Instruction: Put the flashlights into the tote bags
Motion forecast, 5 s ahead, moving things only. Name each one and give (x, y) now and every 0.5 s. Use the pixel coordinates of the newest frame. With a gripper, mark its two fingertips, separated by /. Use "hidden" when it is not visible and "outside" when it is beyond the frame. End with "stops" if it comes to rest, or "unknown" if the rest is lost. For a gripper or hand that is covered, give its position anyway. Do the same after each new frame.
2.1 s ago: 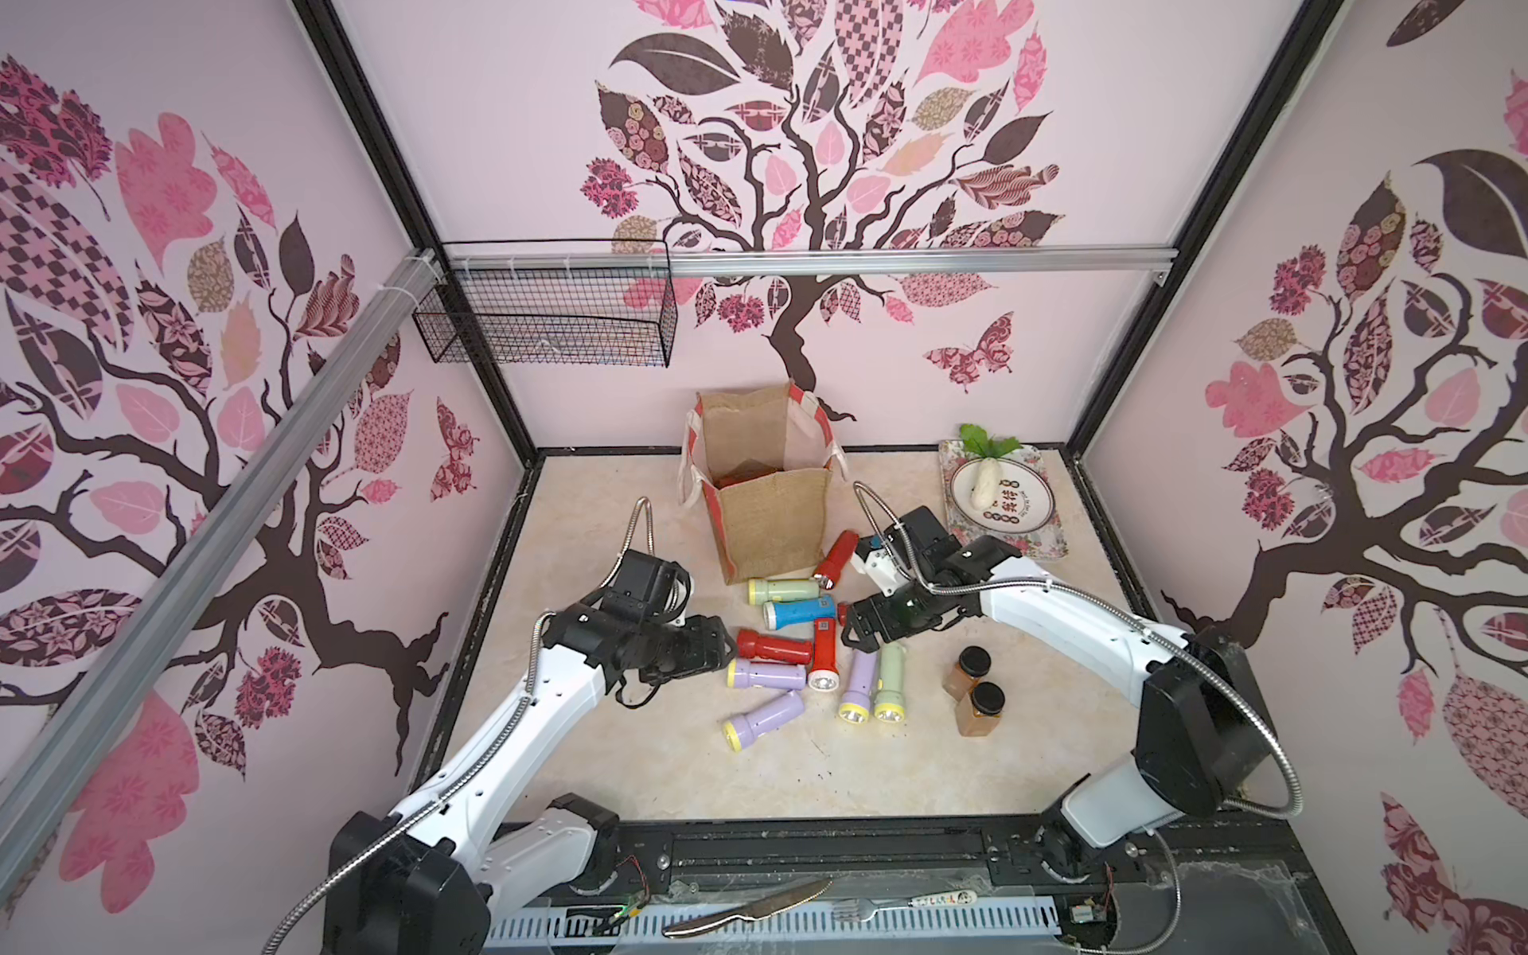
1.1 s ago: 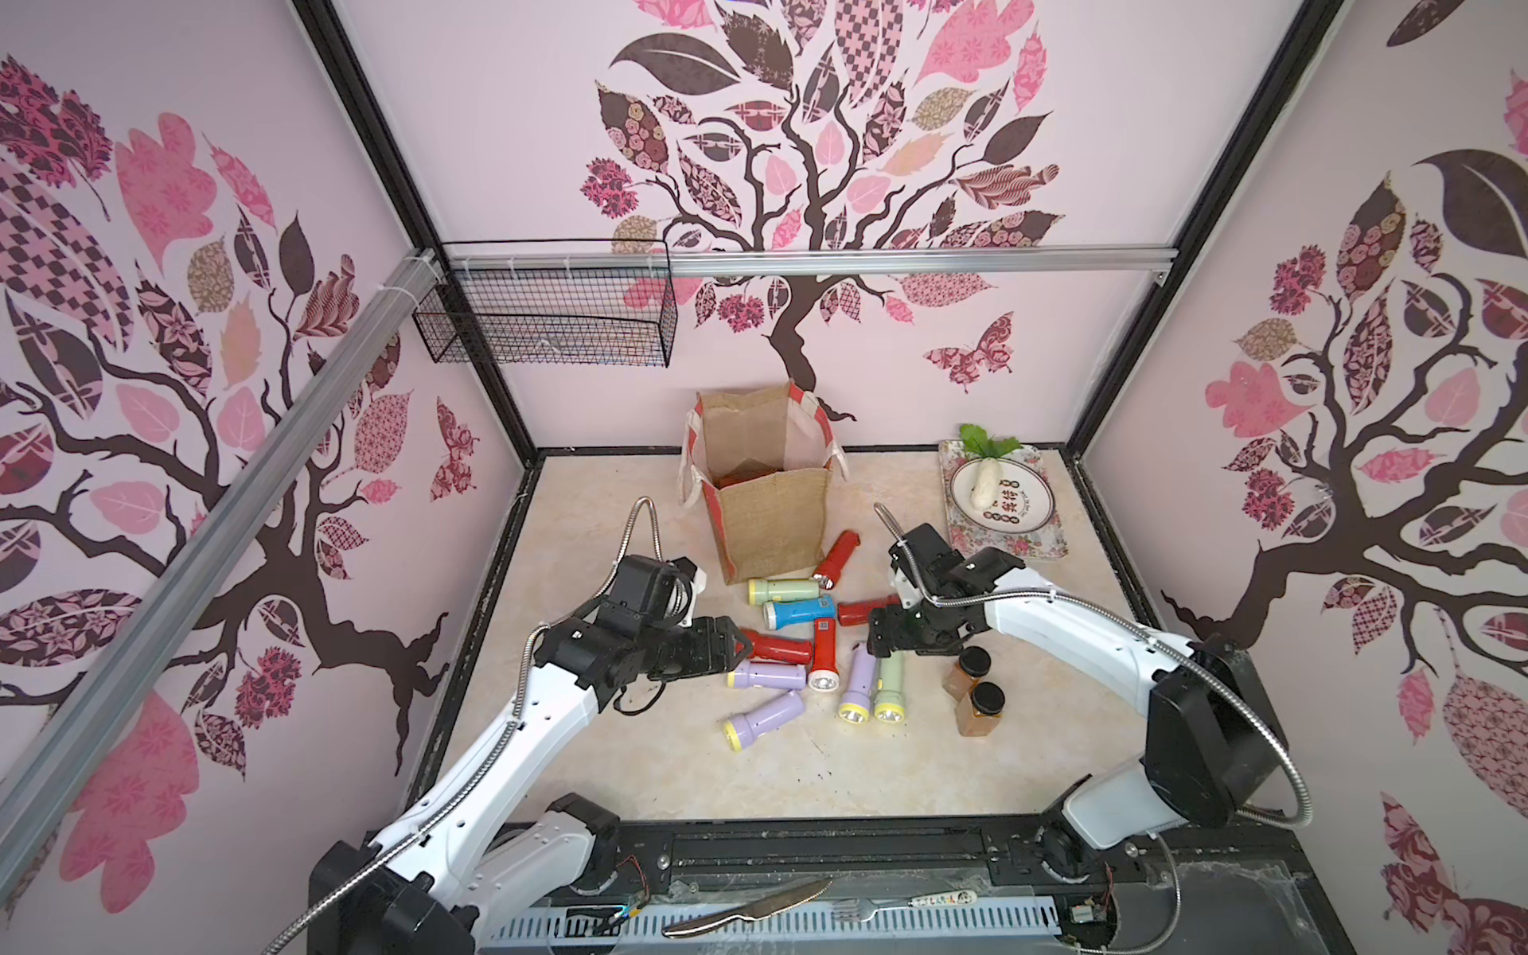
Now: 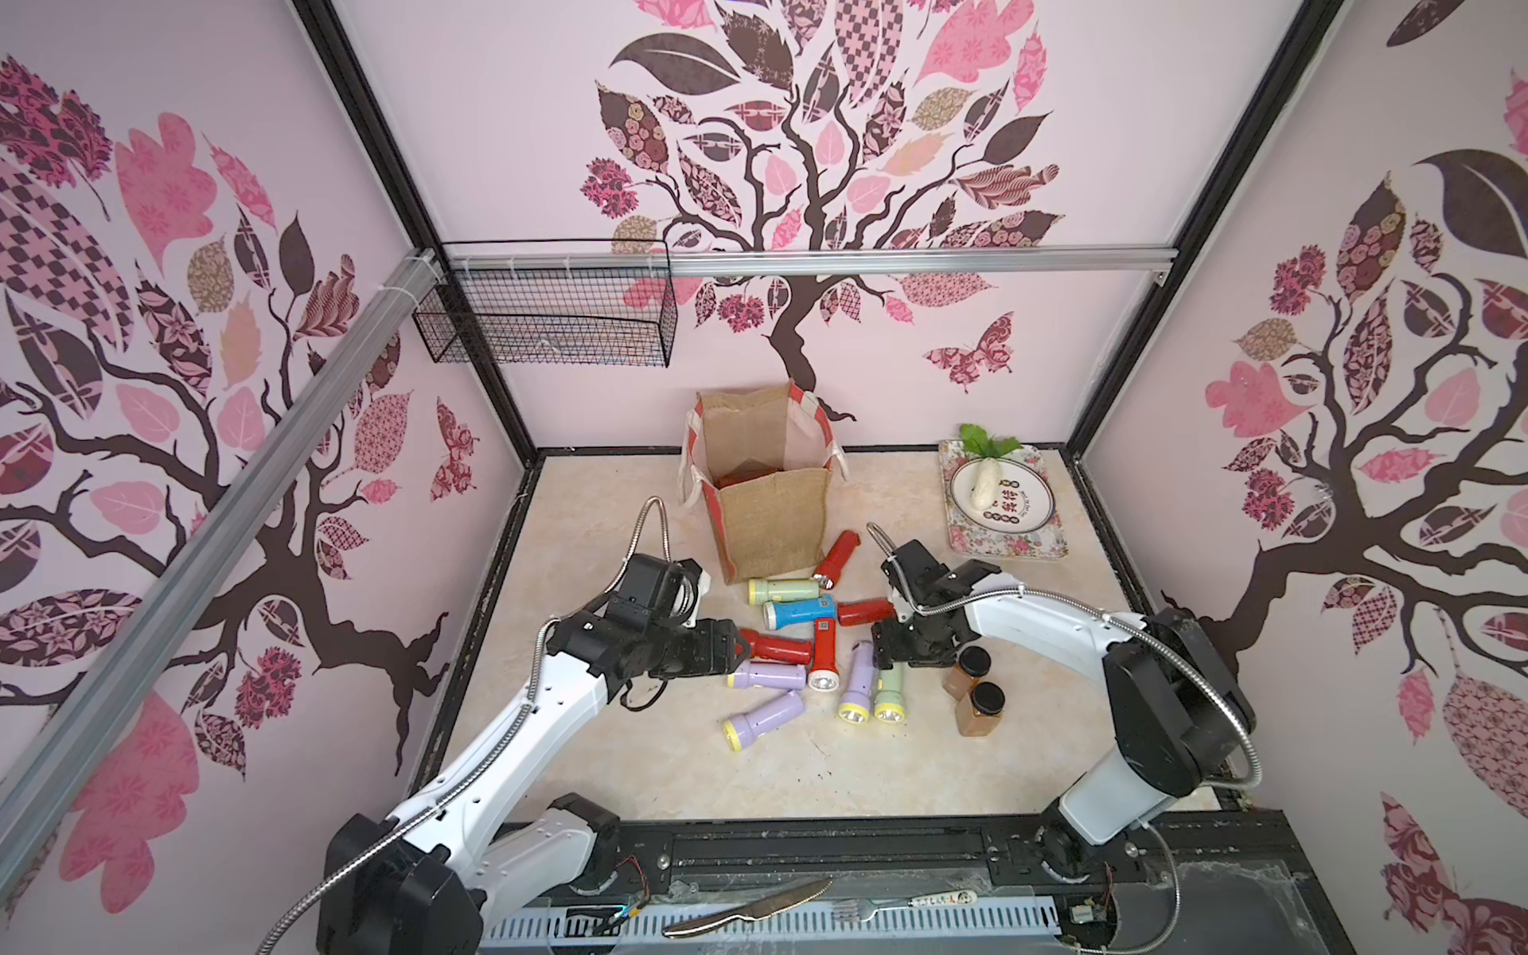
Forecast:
light green flashlight: (891, 683) (891, 683) (898, 683) (899, 678) (900, 645) (869, 537) (838, 478) (810, 460) (782, 442) hidden hidden
robot's left gripper: (707, 657)/(749, 652) (705, 658)/(747, 654) (704, 660)/(745, 656) (702, 658)/(745, 654) (705, 658)/(747, 653) (707, 658)/(748, 653) (703, 661)/(746, 656) (701, 655)/(745, 651) (691, 546)/(741, 548) (682, 525)/(736, 526) (675, 524)/(729, 524)
robot's right gripper: (875, 663)/(916, 662) (874, 665)/(911, 665) (880, 668)/(905, 668) (881, 668)/(904, 667) (879, 620)/(901, 618) (854, 506)/(875, 502) (800, 427)/(821, 422) (764, 386)/(784, 382) (757, 408)/(776, 404) (756, 440)/(774, 437) (755, 438)/(776, 435)

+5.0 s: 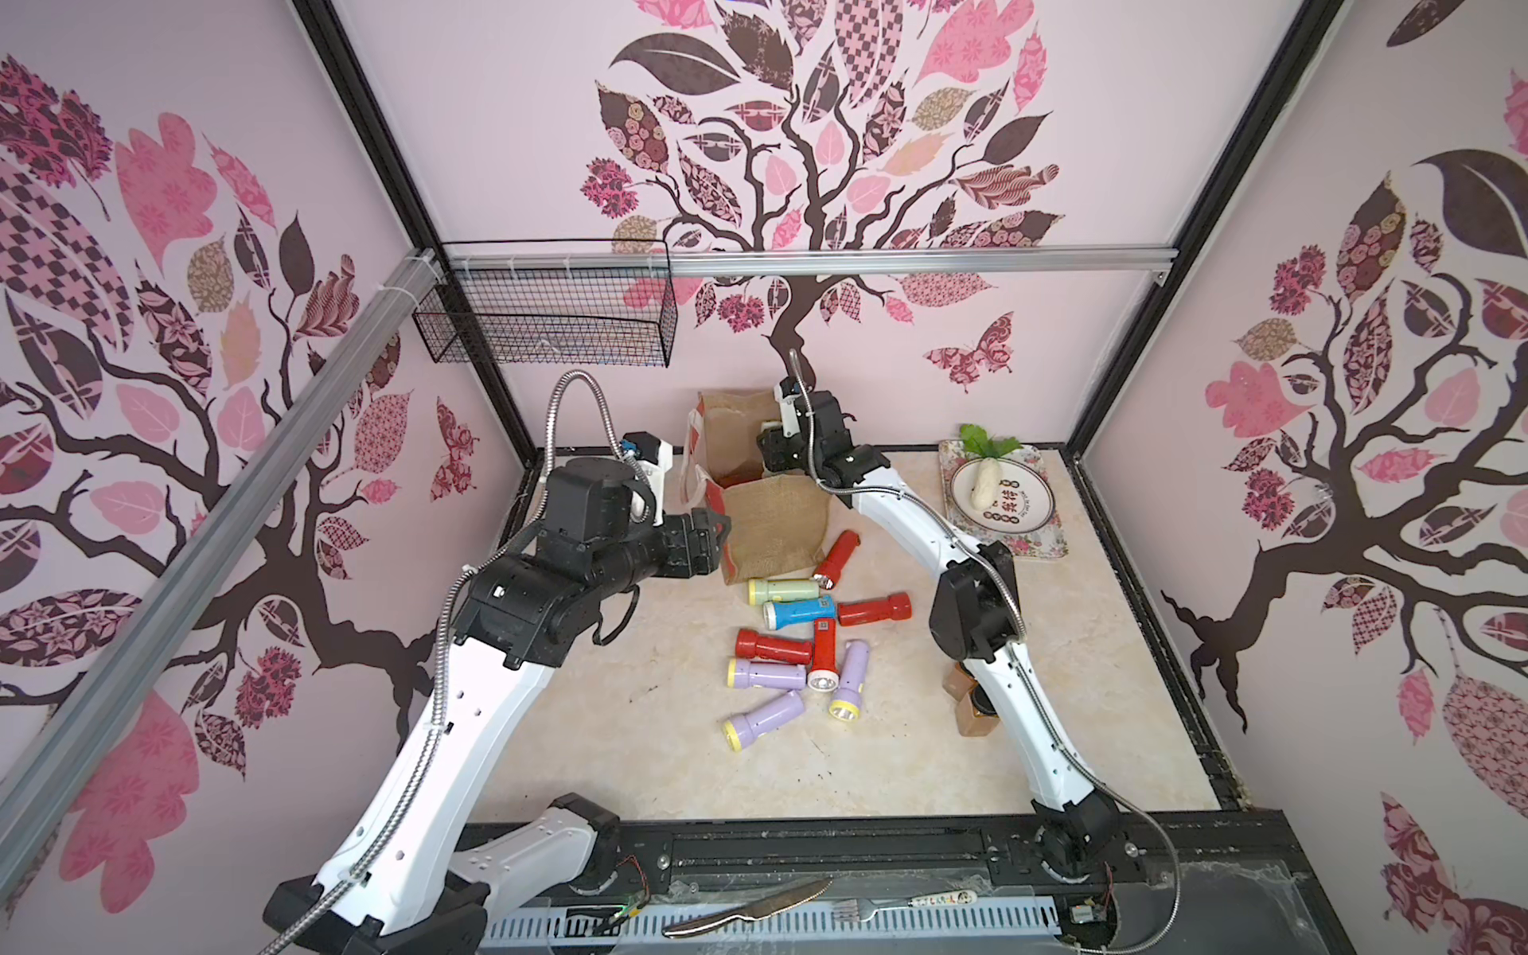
robot's left gripper: (675, 524)/(729, 524) (670, 531)/(723, 530) (669, 584)/(721, 580) (666, 604)/(718, 606) (678, 628)/(728, 632) (715, 667)/(758, 670) (744, 687)/(784, 697) (750, 693)/(786, 703) (755, 703)/(789, 714) (759, 716)/(789, 729) (757, 721)/(778, 729)
robot's right gripper: (755, 438)/(776, 435) (741, 436)/(777, 430) (724, 401)/(772, 390) (746, 437)/(803, 418) (836, 515)/(896, 490) (874, 627)/(925, 600) (878, 670)/(923, 646) (878, 671)/(923, 647) (882, 665)/(929, 642) (891, 657)/(941, 634) (895, 650)/(947, 627)

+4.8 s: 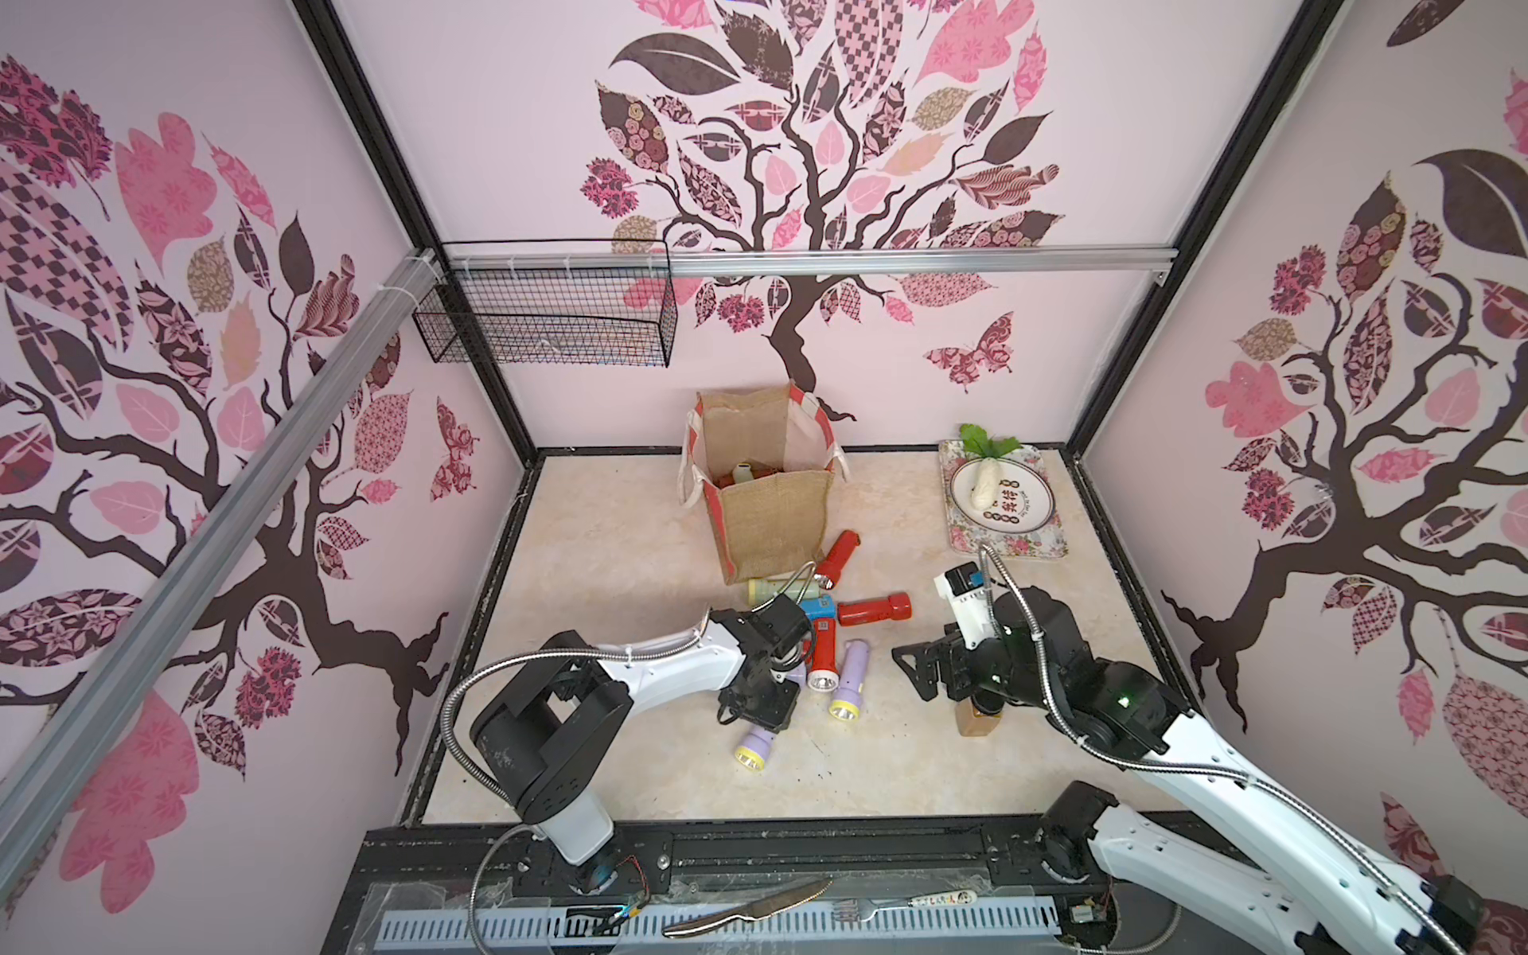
purple flashlight: (766, 731) (755, 731) (768, 665) (775, 578) (787, 493) (768, 438) (760, 419) (753, 431) (747, 451) hidden hidden
robot's left gripper: (763, 718)/(783, 726) (749, 713)/(771, 721) (769, 649)/(791, 656) (771, 555)/(795, 559) (779, 474)/(804, 475) (751, 419)/(774, 415) (742, 398)/(763, 393) (729, 416)/(748, 411) (729, 440)/(748, 436) (727, 457)/(748, 453) (718, 447)/(761, 439)
robot's right gripper: (893, 653)/(944, 630) (895, 640)/(947, 615) (891, 625)/(943, 598) stops

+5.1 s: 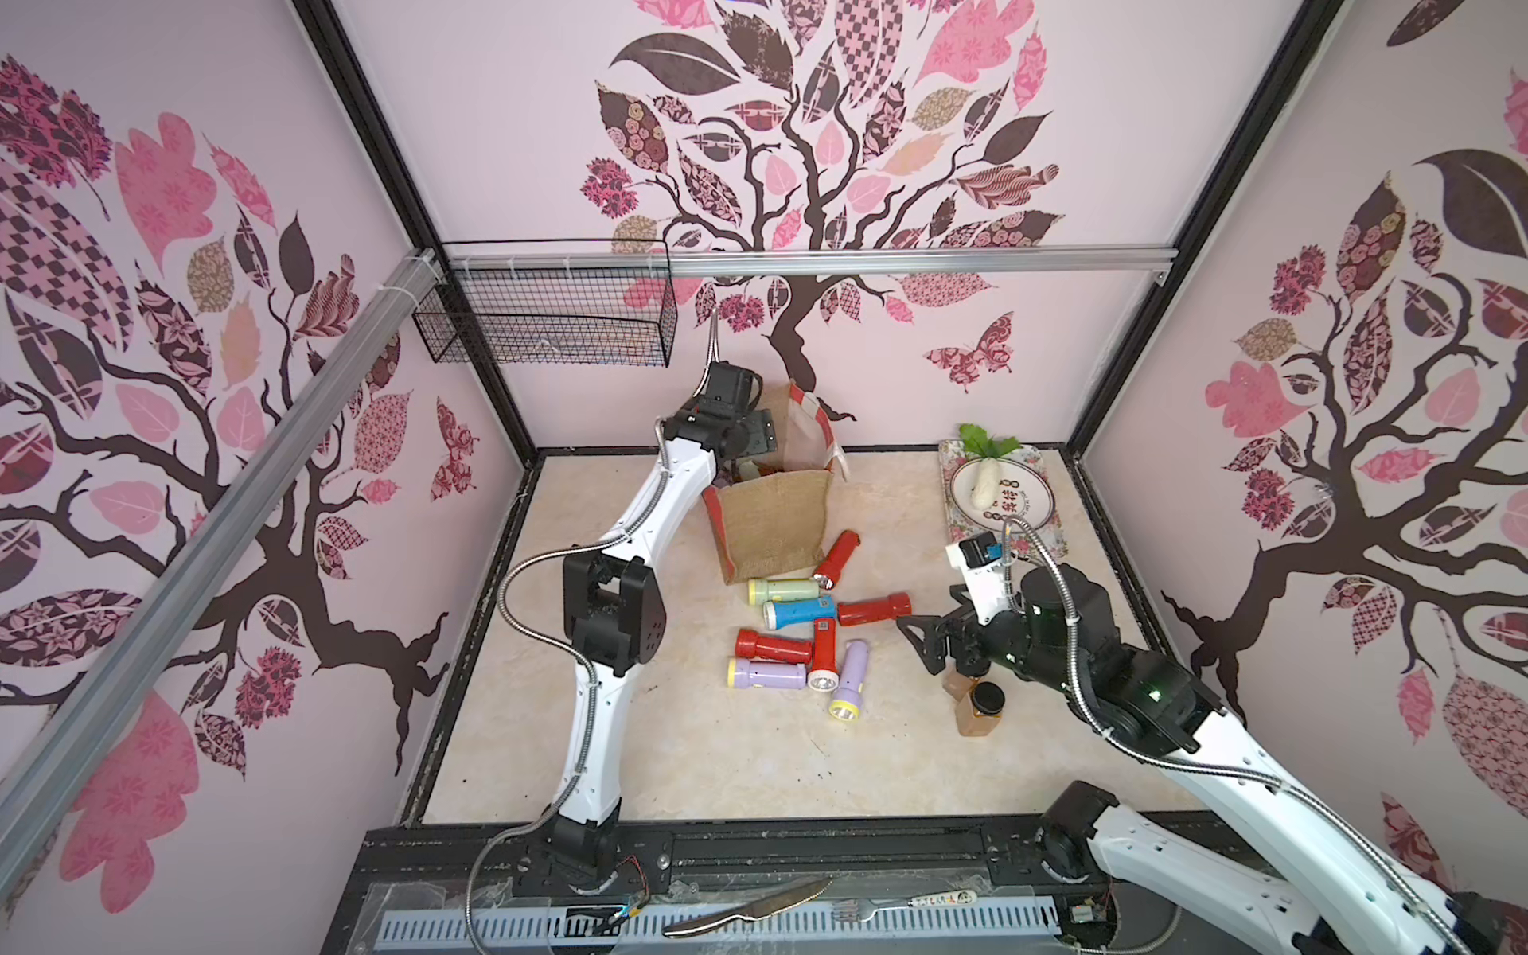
purple flashlight: (850, 680) (850, 680) (850, 680) (850, 680) (850, 680) (850, 680) (856, 681) (862, 682) (866, 673) (868, 620) (840, 529)
robot's left gripper: (718, 437)/(763, 428) (746, 404)/(805, 397) (732, 426)/(794, 421) (720, 449)/(782, 445) (714, 471)/(776, 467) (704, 483)/(766, 481) (695, 505)/(756, 502) (694, 513)/(755, 511) (678, 543)/(739, 542) (676, 575)/(735, 573) (678, 600)/(736, 598)
robot's right gripper: (898, 619)/(950, 591) (894, 607)/(947, 579) (875, 622)/(928, 599) (860, 637)/(912, 618) (848, 642)/(897, 627) (844, 655)/(889, 648) (846, 664)/(886, 662) (842, 672)/(871, 670) (851, 671)/(874, 668) (850, 609)/(871, 602) (821, 511)/(842, 501)

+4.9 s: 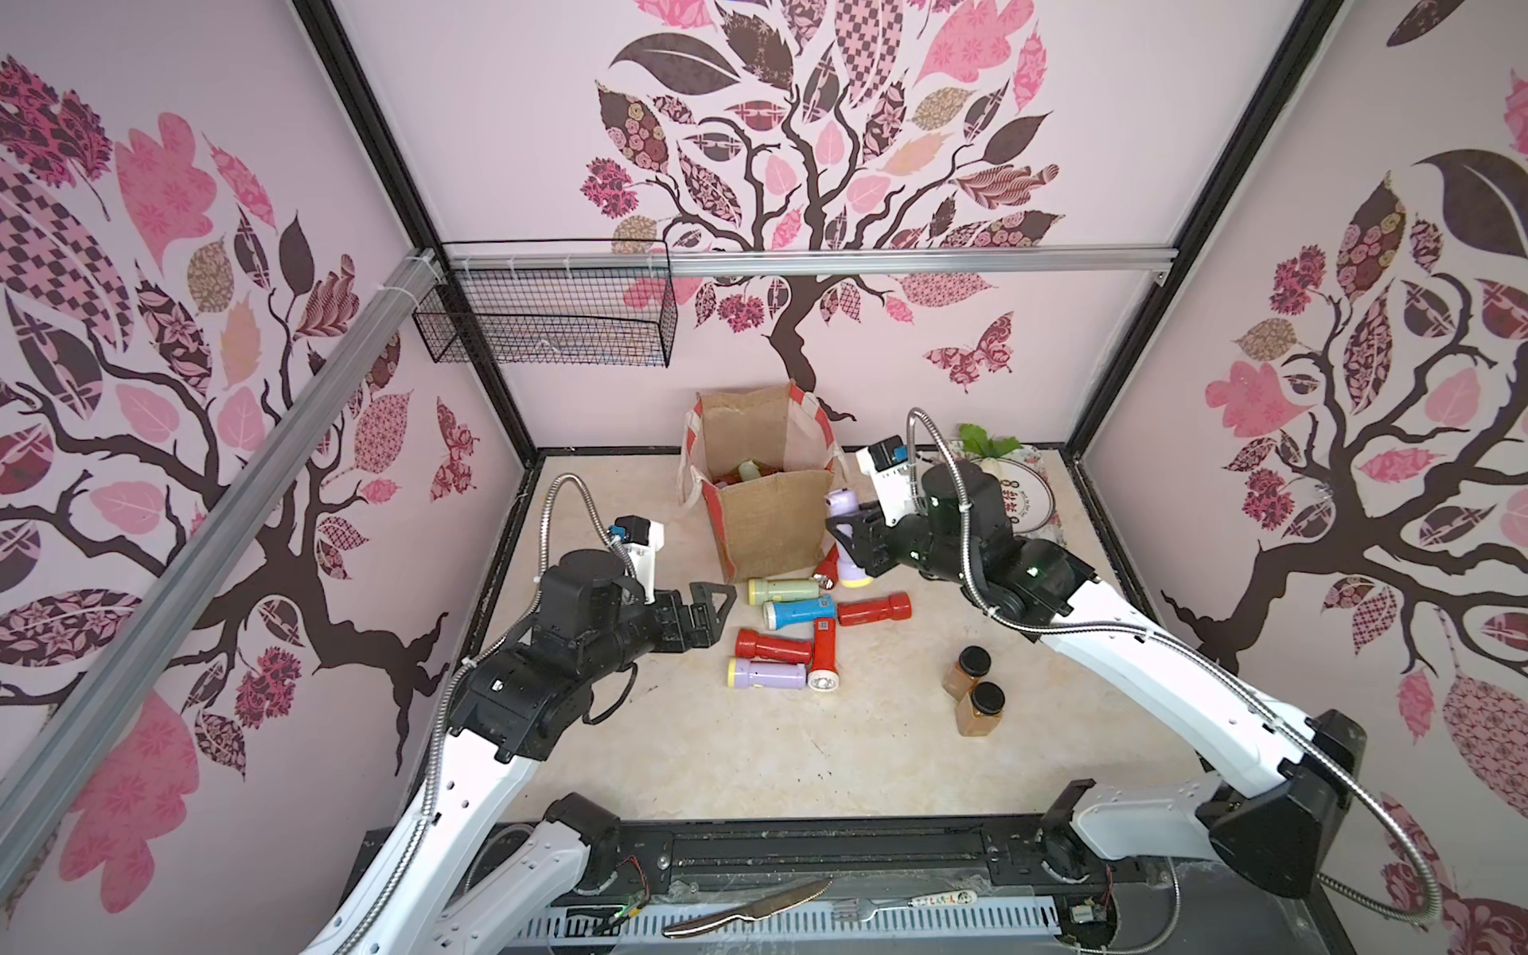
purple flashlight: (848, 537) (789, 478) (767, 428) (745, 412) (745, 427) (747, 449) (747, 449) hidden hidden hidden hidden
robot's left gripper: (677, 597)/(735, 595) (673, 624)/(730, 622) (669, 636)/(728, 634) (669, 633)/(728, 631) (662, 634)/(722, 632) (658, 633)/(719, 631) (650, 631)/(711, 630) (641, 632)/(704, 630) (654, 644)/(715, 643) (695, 652)/(746, 649) (729, 654)/(777, 655)
robot's right gripper: (827, 521)/(848, 511) (770, 462)/(790, 452) (750, 413)/(771, 406) (731, 391)/(752, 385) (730, 412)/(750, 406) (732, 440)/(751, 435) (732, 442)/(752, 437) (714, 445)/(761, 430) (737, 398)/(793, 387) (820, 530)/(877, 518) (870, 590)/(923, 580)

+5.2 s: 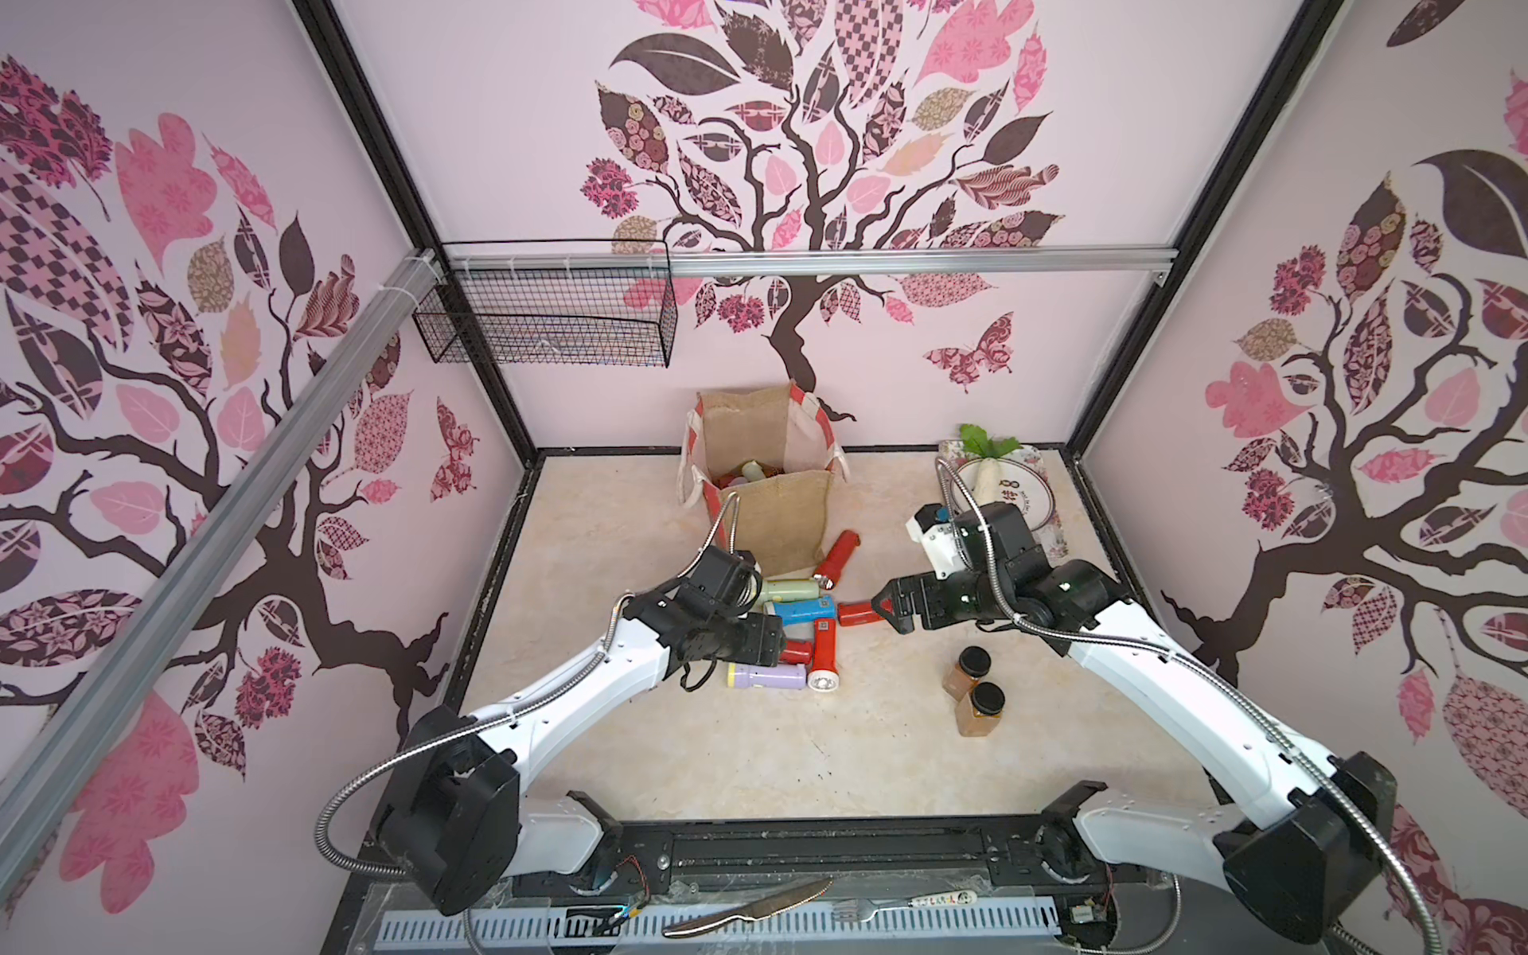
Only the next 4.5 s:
purple flashlight: (766, 676) (766, 676) (766, 678) (765, 683) (764, 687) (764, 686) (764, 684) (764, 681) (768, 610) (774, 500)
robot's left gripper: (737, 639)/(785, 644) (754, 647)/(797, 661) (758, 655)/(797, 673) (765, 666)/(802, 687) (761, 673)/(798, 697) (760, 684)/(789, 704) (770, 698)/(789, 711) (768, 680)/(788, 689) (769, 593)/(793, 599) (766, 472)/(790, 473)
robot's right gripper: (874, 604)/(925, 592) (880, 606)/(931, 589) (882, 603)/(934, 586) (885, 601)/(939, 583) (890, 589)/(945, 571) (895, 580)/(951, 559) (897, 575)/(954, 554) (902, 592)/(958, 572) (895, 592)/(950, 572) (893, 585)/(948, 565)

